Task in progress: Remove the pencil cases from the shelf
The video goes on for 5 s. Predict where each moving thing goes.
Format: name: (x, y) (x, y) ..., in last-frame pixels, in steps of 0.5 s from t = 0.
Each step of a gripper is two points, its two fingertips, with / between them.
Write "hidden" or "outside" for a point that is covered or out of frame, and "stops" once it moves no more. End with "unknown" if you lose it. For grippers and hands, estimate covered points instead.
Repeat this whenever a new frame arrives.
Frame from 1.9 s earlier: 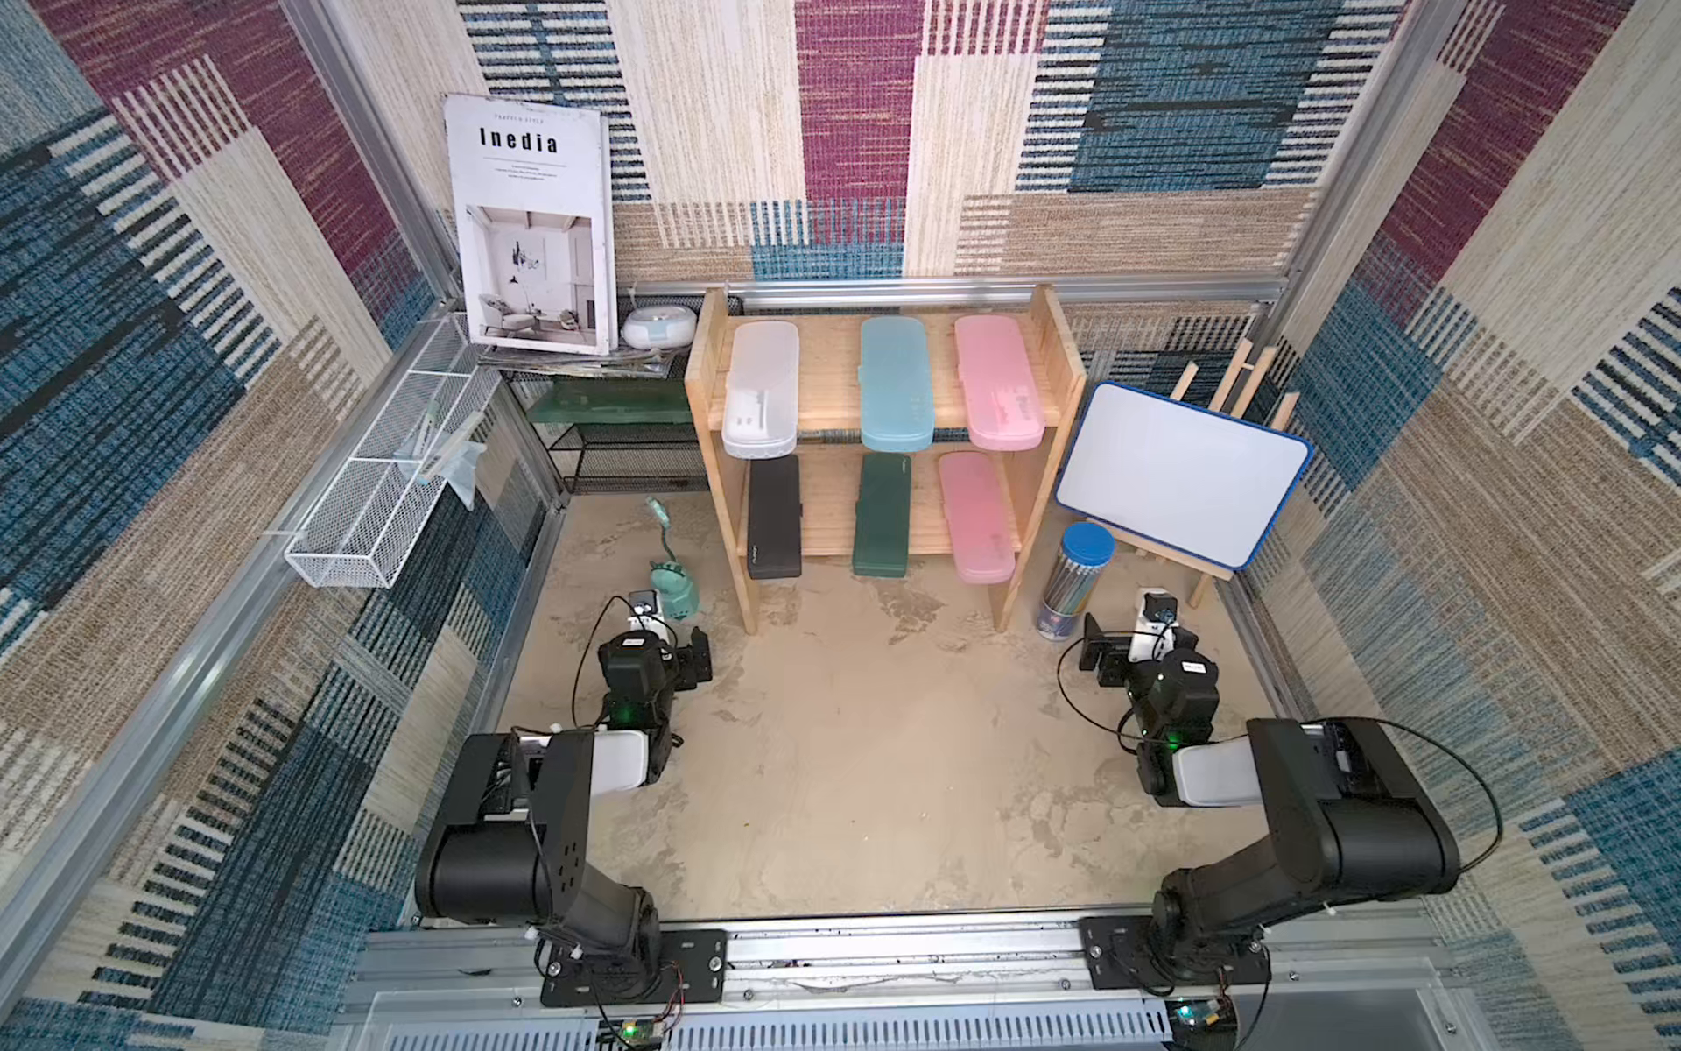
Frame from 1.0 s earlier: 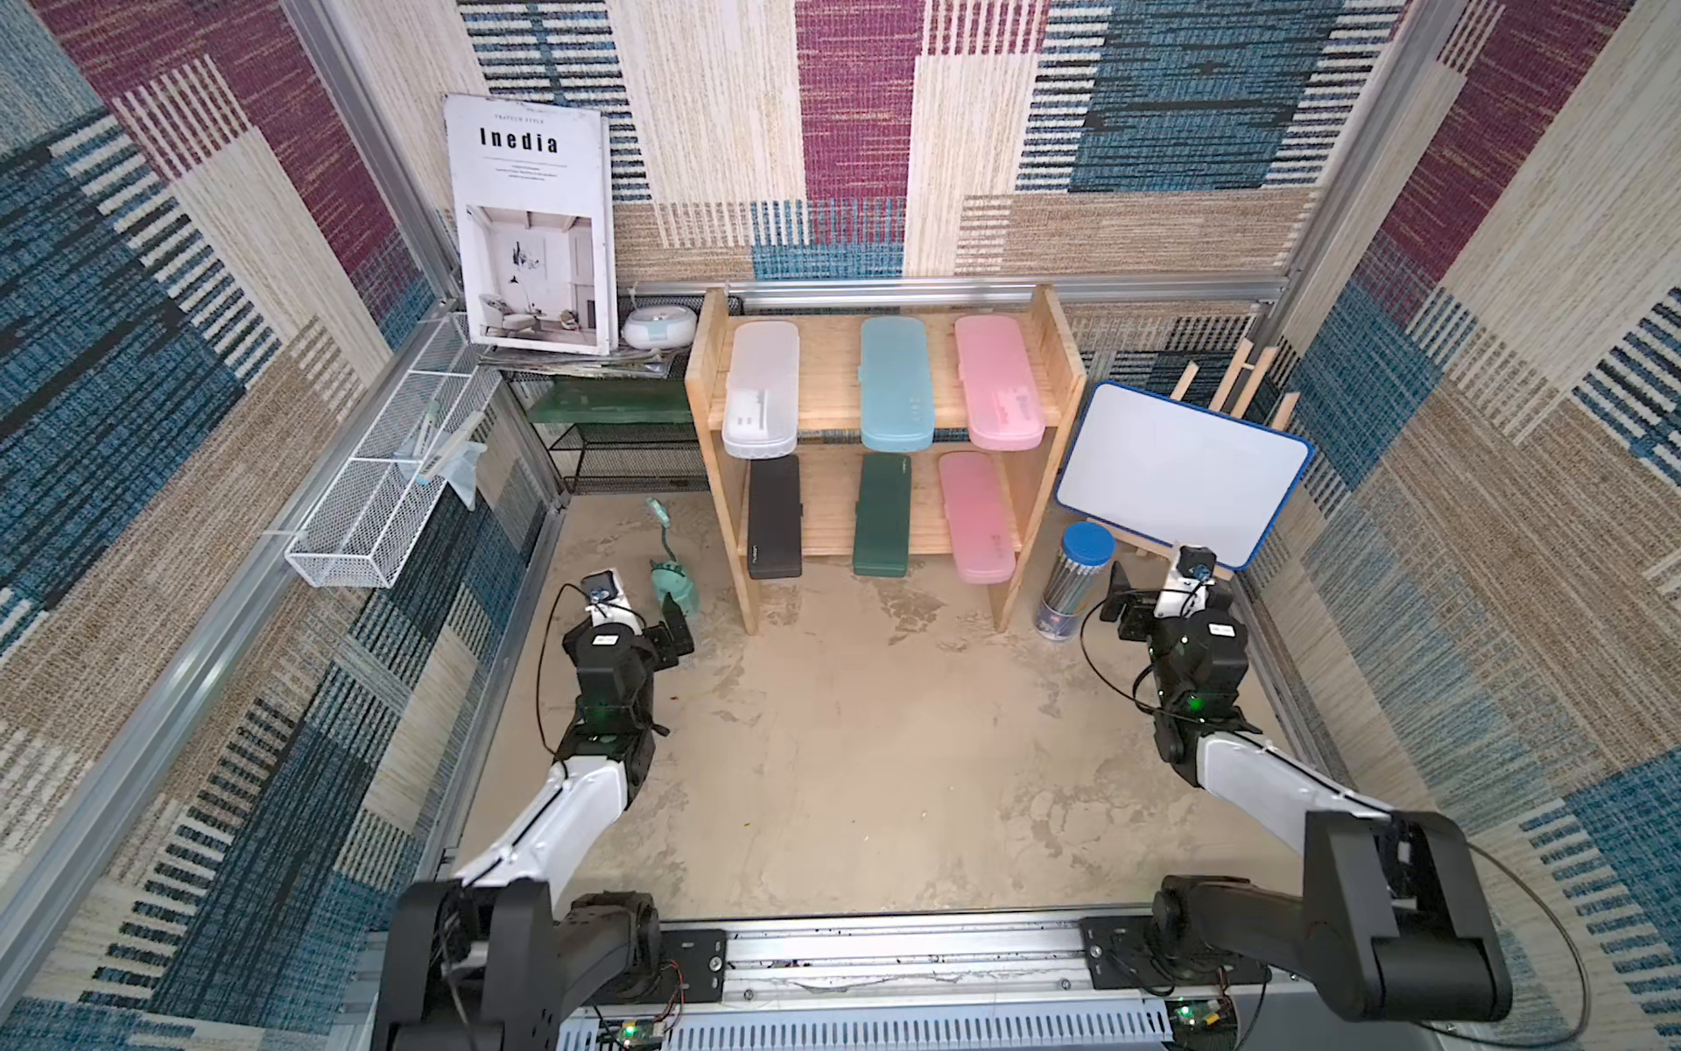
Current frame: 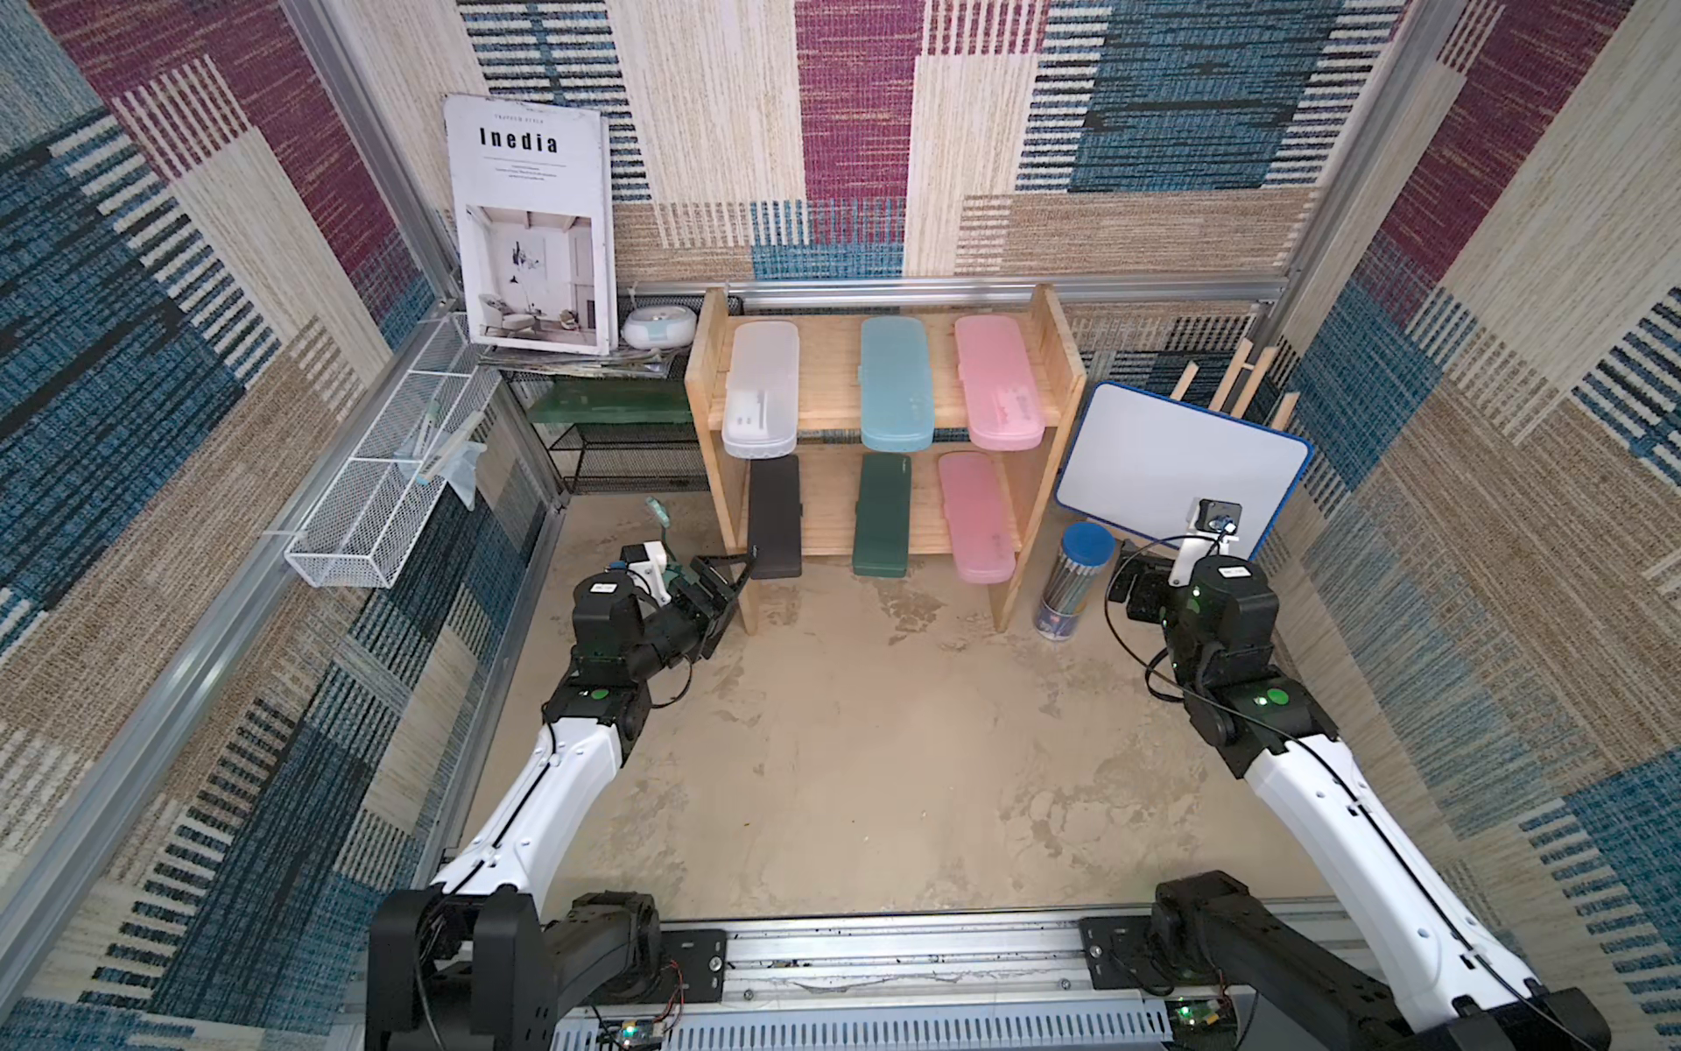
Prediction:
black pencil case: (775, 512) (775, 512) (774, 517) (765, 554) (762, 604) (755, 631) (745, 628) (755, 630) (828, 649) (964, 701) (1064, 720)
robot's left gripper: (735, 604)/(754, 561) (758, 591)/(769, 550) (768, 570)/(774, 548) (765, 577)/(770, 564) (743, 673)/(758, 673) (734, 698)/(750, 702) (726, 695)/(744, 699) (724, 697)/(741, 701) (674, 687)/(723, 687) (682, 678)/(734, 673) (683, 674)/(736, 668)
robot's right gripper: (1125, 543)/(1209, 556) (1120, 535)/(1201, 546) (1117, 537)/(1196, 547) (1110, 536)/(1195, 543) (958, 580)/(1022, 565) (784, 613)/(838, 600) (721, 624)/(777, 617) (716, 636)/(757, 631) (815, 681)/(863, 667) (977, 756)/(1029, 756) (1038, 721)/(1091, 723)

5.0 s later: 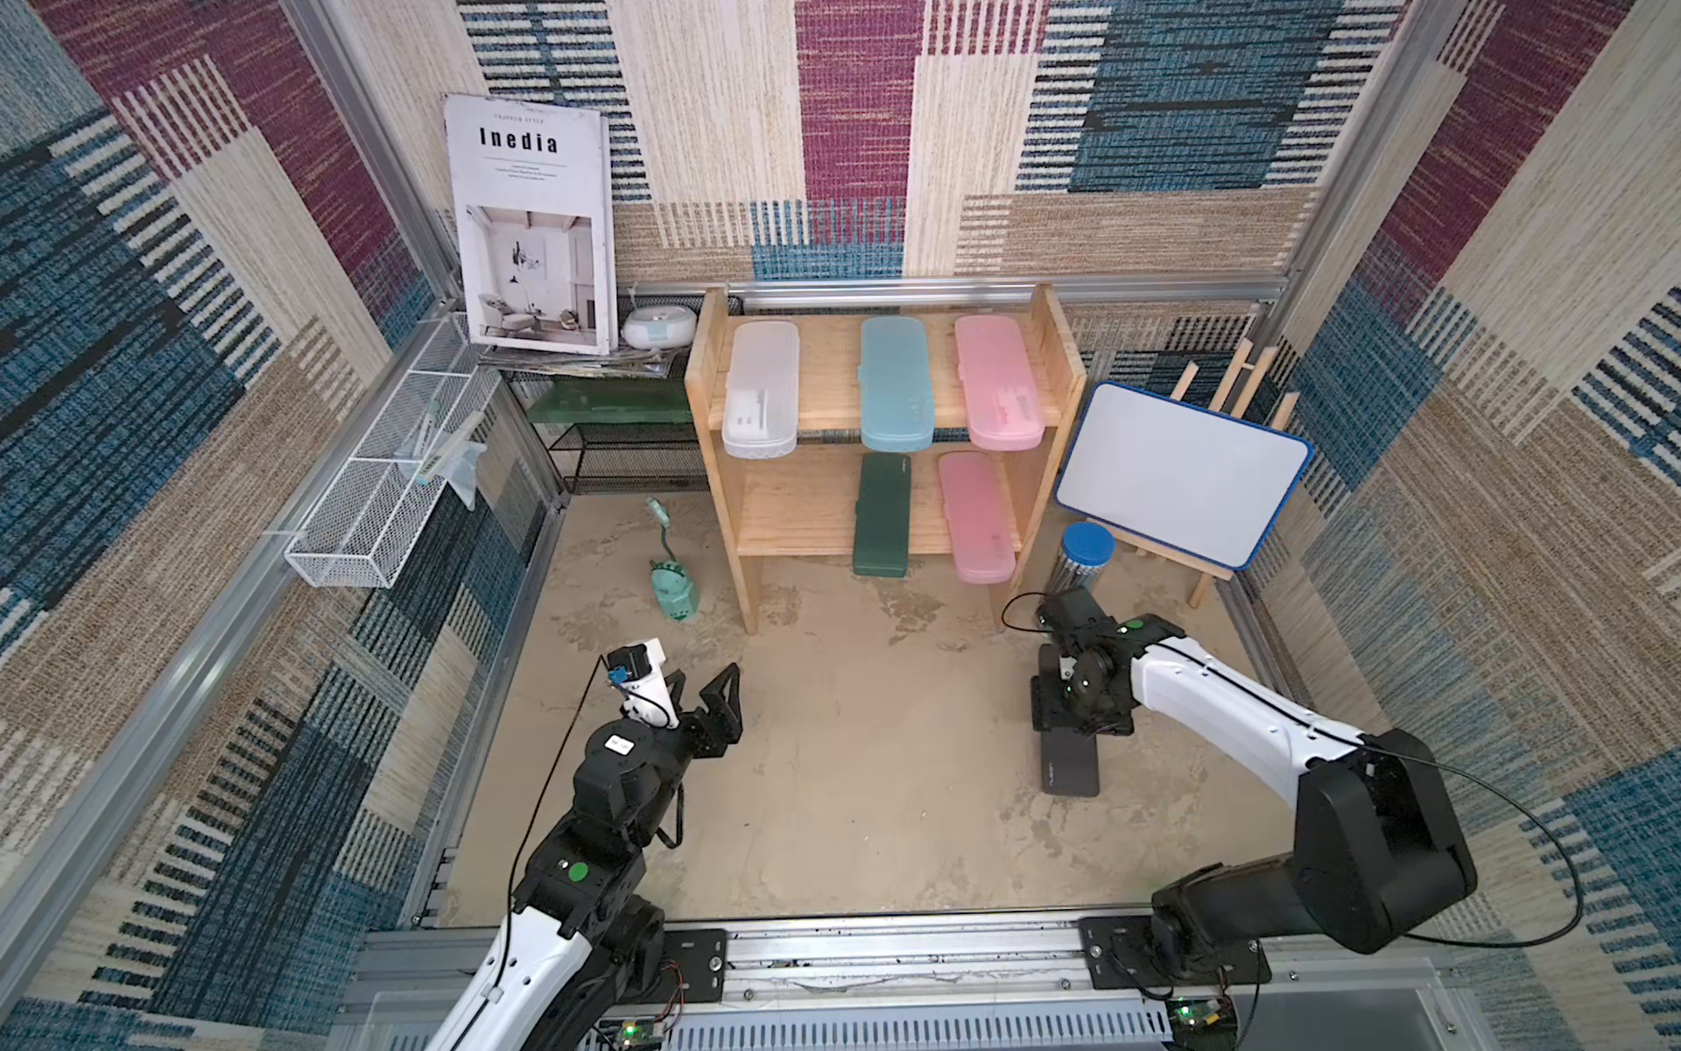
dark green pencil case: (883, 512) (883, 512) (883, 512) (883, 512) (883, 512) (883, 512) (883, 514) (883, 517) (836, 569) (770, 630) (747, 669)
robot's left gripper: (683, 674)/(736, 668) (684, 675)/(736, 670) (673, 686)/(726, 679) (675, 686)/(729, 679) (746, 628)/(786, 615) (838, 579)/(863, 550) (863, 577)/(884, 546) (874, 560)/(881, 547) (825, 634)/(838, 629) (742, 690)/(762, 693) (724, 703)/(746, 705)
robot's right gripper: (1038, 721)/(1091, 723) (1040, 696)/(1089, 696) (1046, 746)/(1098, 748) (1037, 728)/(1104, 729) (1055, 640)/(1121, 654) (1059, 582)/(1125, 595) (1054, 574)/(1120, 587) (1052, 577)/(1119, 587) (1005, 576)/(1059, 586) (823, 607)/(877, 607) (738, 620)/(795, 619)

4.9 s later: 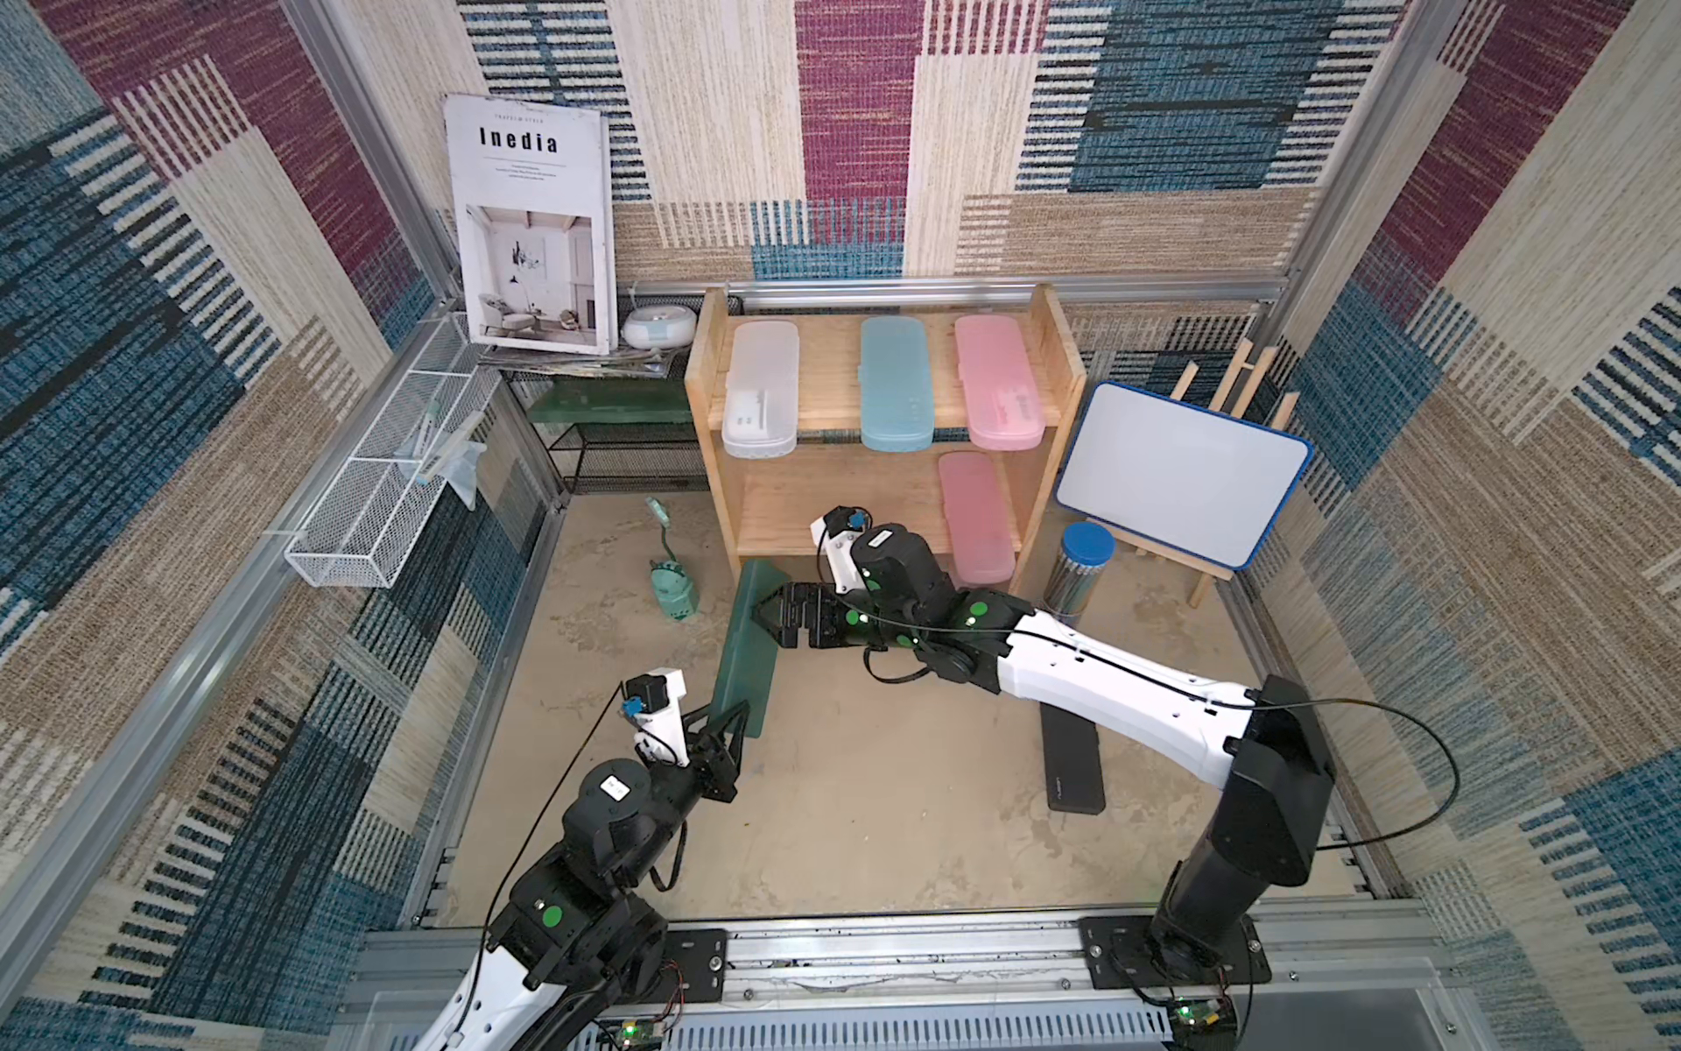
dark green pencil case: (749, 646) (739, 761) (729, 823) (722, 809) (722, 809) (722, 809) (725, 806) (762, 780) (832, 736) stops
robot's left gripper: (726, 702)/(747, 705) (715, 705)/(737, 707) (688, 696)/(734, 693) (705, 705)/(770, 717) (746, 716)/(799, 751) (748, 742)/(792, 790) (751, 745)/(791, 789) (785, 715)/(821, 744) (839, 672)/(887, 690) (791, 706)/(851, 735) (800, 738)/(859, 768)
robot's right gripper: (751, 613)/(808, 612) (722, 644)/(779, 642) (805, 717)/(863, 689) (864, 663)/(928, 641) (930, 650)/(994, 634) (924, 660)/(987, 645) (917, 660)/(978, 645) (929, 653)/(991, 640) (937, 652)/(1001, 640) (926, 657)/(986, 646) (926, 660)/(986, 651)

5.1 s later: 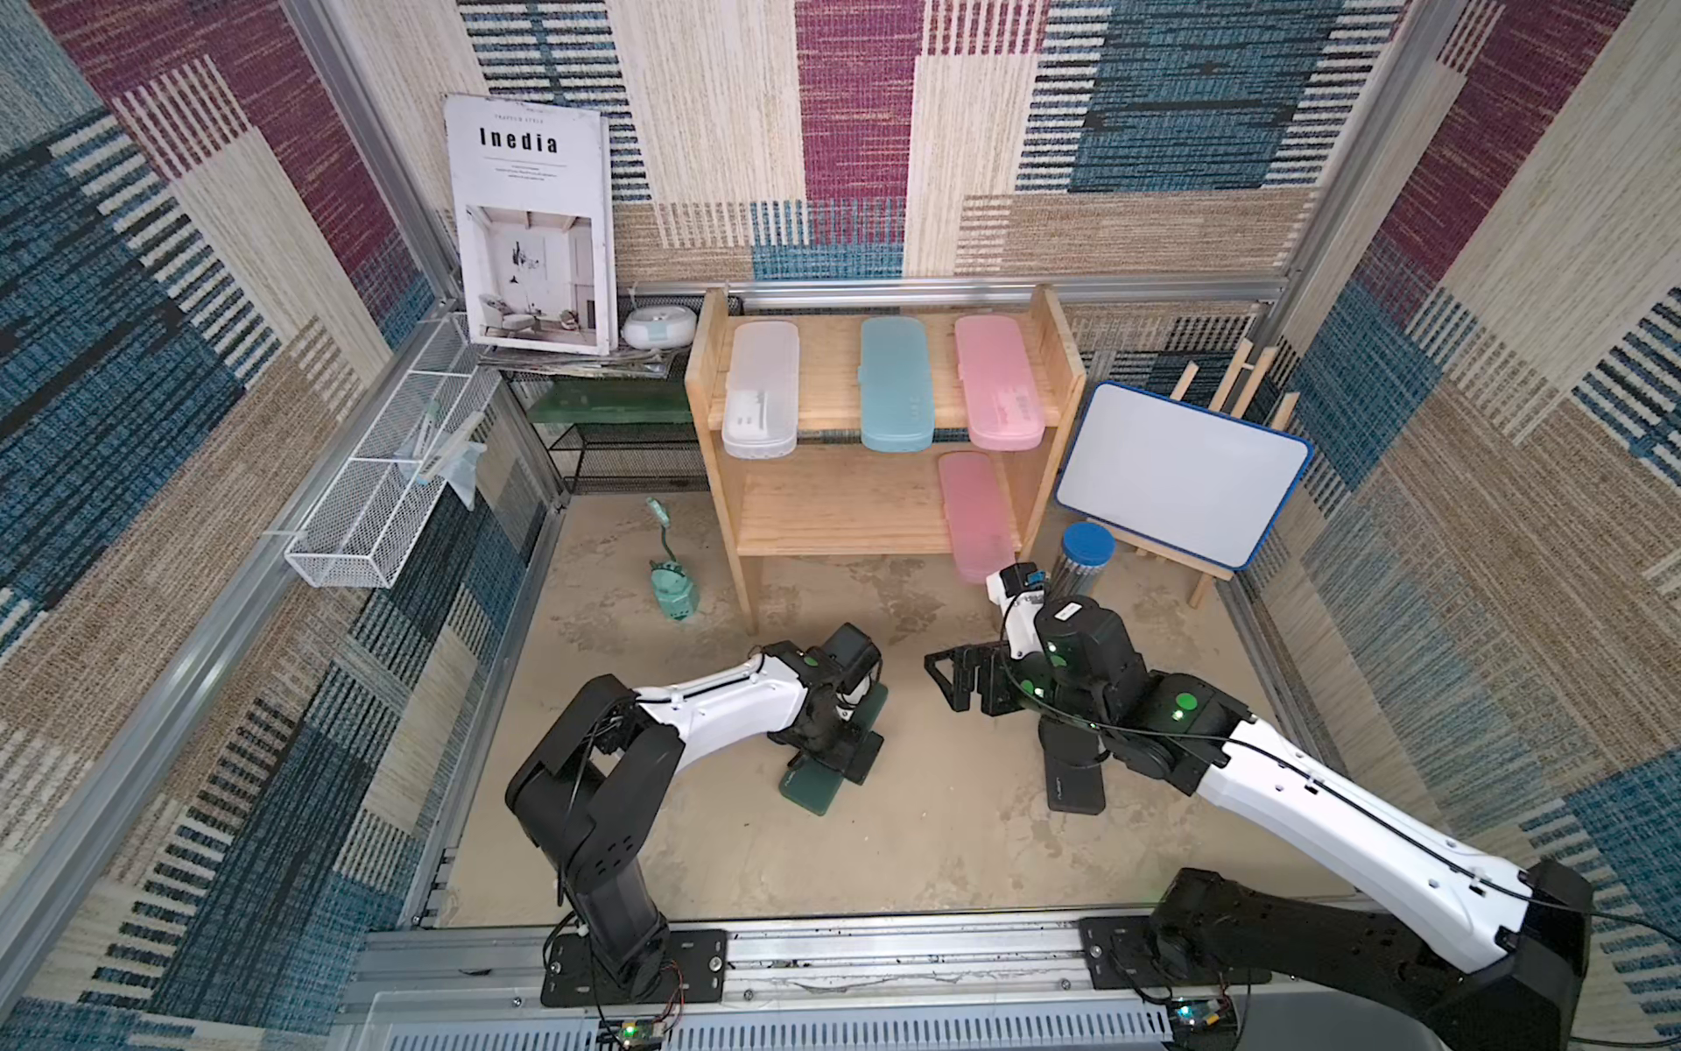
dark green pencil case: (835, 744) (894, 763) stops
robot's left gripper: (806, 742)/(865, 771) (874, 747)/(938, 769) (738, 705)/(808, 712) stops
robot's right gripper: (926, 661)/(986, 652) (929, 661)/(989, 652) (920, 680)/(981, 678) (863, 705)/(930, 723) (867, 737)/(933, 761) (869, 752)/(927, 772) (879, 750)/(916, 757) (872, 750)/(942, 743) (882, 745)/(952, 763) (869, 736)/(933, 765) (870, 747)/(924, 770)

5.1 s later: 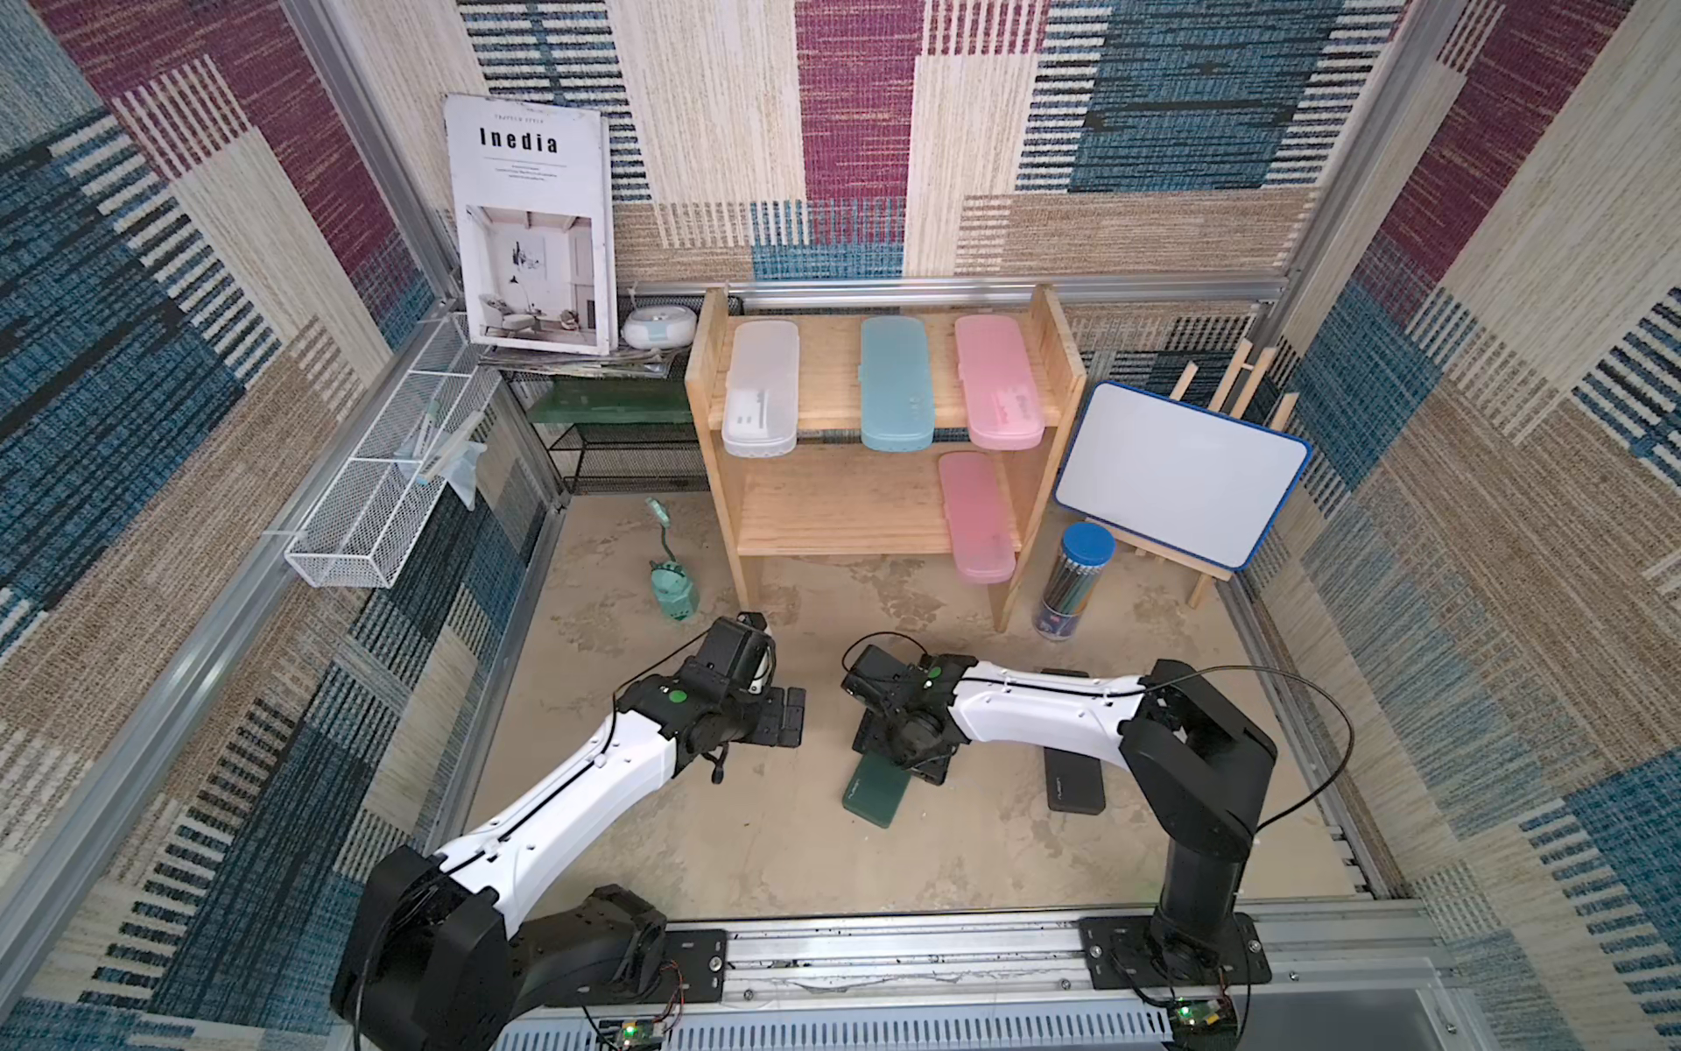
dark green pencil case: (888, 754) (932, 746) (993, 749) (1018, 755) stops
pink pencil case: (974, 515) (974, 515) (974, 515) (974, 515) (974, 515) (974, 515) (975, 515) (979, 508) (944, 537) (868, 605) (834, 623)
robot's left gripper: (732, 708)/(800, 715) (731, 709)/(800, 715) (731, 710)/(800, 717) (758, 699)/(824, 704) (844, 635)/(894, 627) (948, 604)/(986, 585) (965, 577)/(994, 559) (972, 568)/(983, 560) (938, 603)/(948, 600) (850, 676)/(862, 677) (821, 695)/(834, 696)
robot's right gripper: (869, 747)/(919, 767) (913, 752)/(959, 753) (974, 758)/(1024, 759) (990, 744)/(1059, 742) (1013, 636)/(1087, 642) (1065, 561)/(1146, 573) (1075, 565)/(1159, 572) (1069, 573)/(1153, 577) (1022, 584)/(1095, 585) (919, 588)/(971, 597) (826, 594)/(879, 595)

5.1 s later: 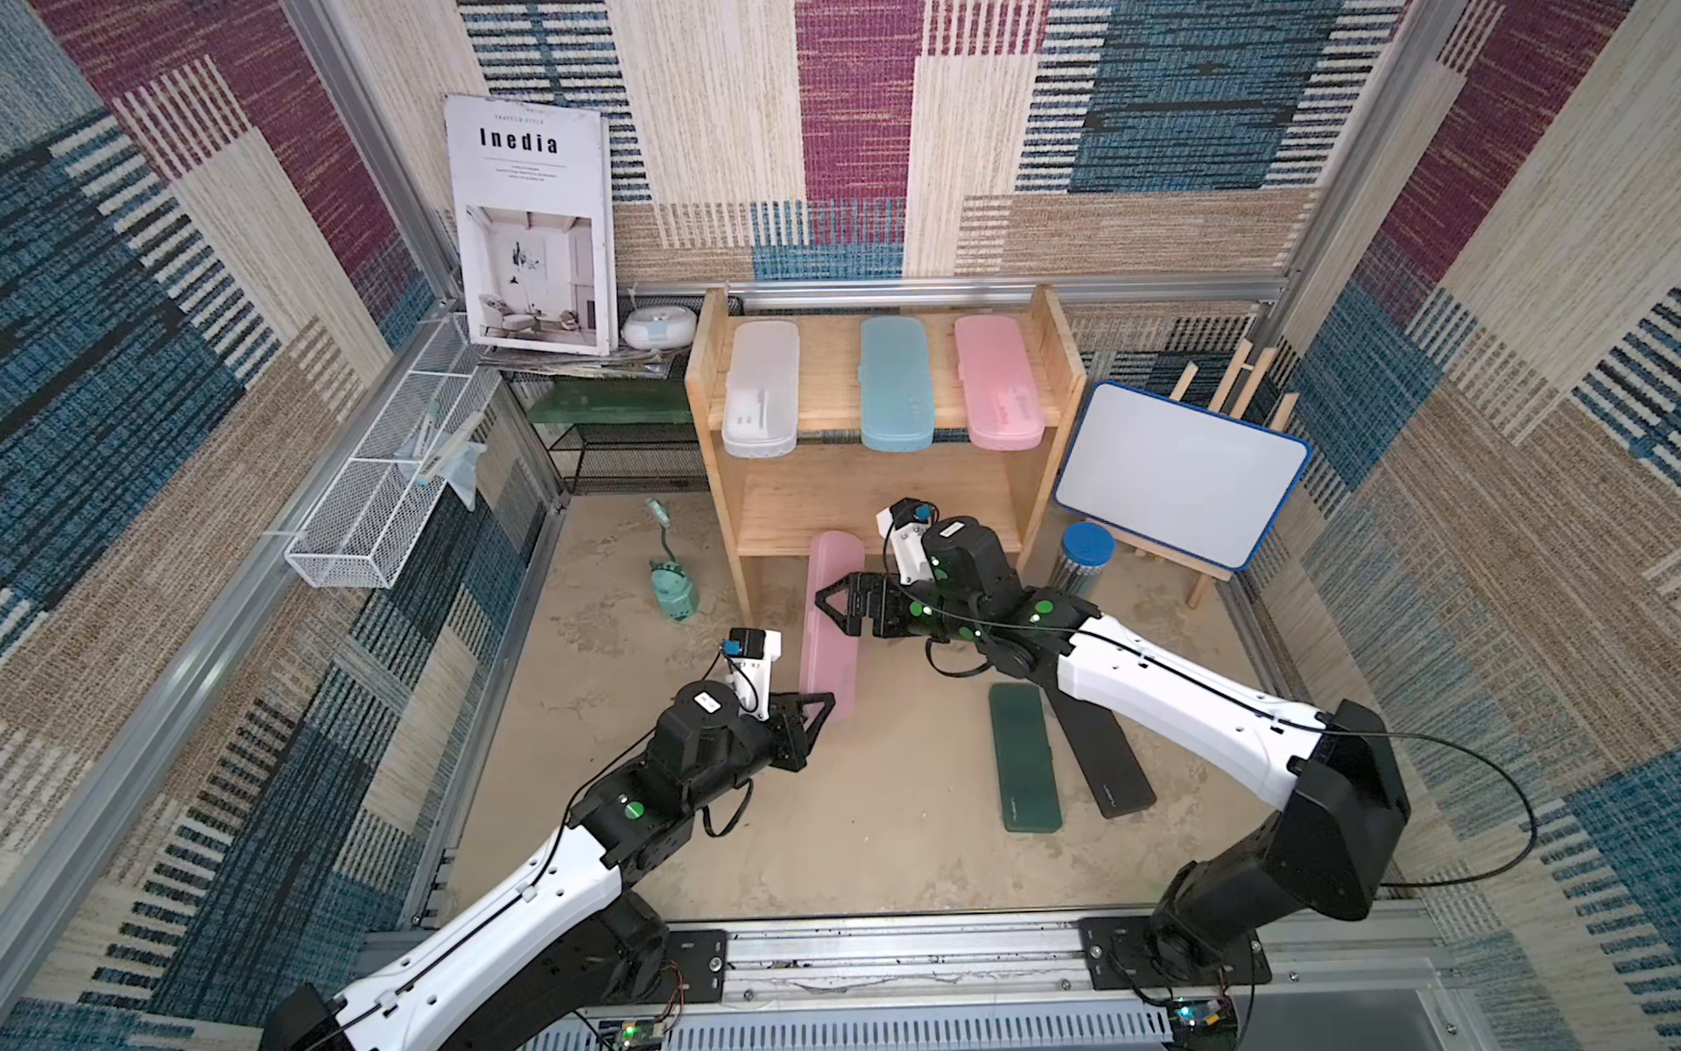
pink pencil case: (830, 625) (823, 632) (836, 637) (878, 677) (929, 744) stops
robot's left gripper: (820, 697)/(832, 698) (812, 699)/(825, 701) (795, 699)/(831, 706) (736, 690)/(789, 689) (737, 692)/(791, 690) (735, 693)/(790, 691) (738, 619)/(796, 615) (735, 484)/(752, 449) (729, 442)/(736, 404) (737, 442)/(745, 407) (742, 436)/(746, 420)
robot's right gripper: (817, 598)/(870, 598) (785, 622)/(840, 618) (794, 627)/(837, 624) (893, 743)/(944, 741) (908, 763)/(961, 762) (911, 741)/(977, 738) (909, 661)/(977, 658) (929, 633)/(997, 628) (922, 646)/(988, 638) stops

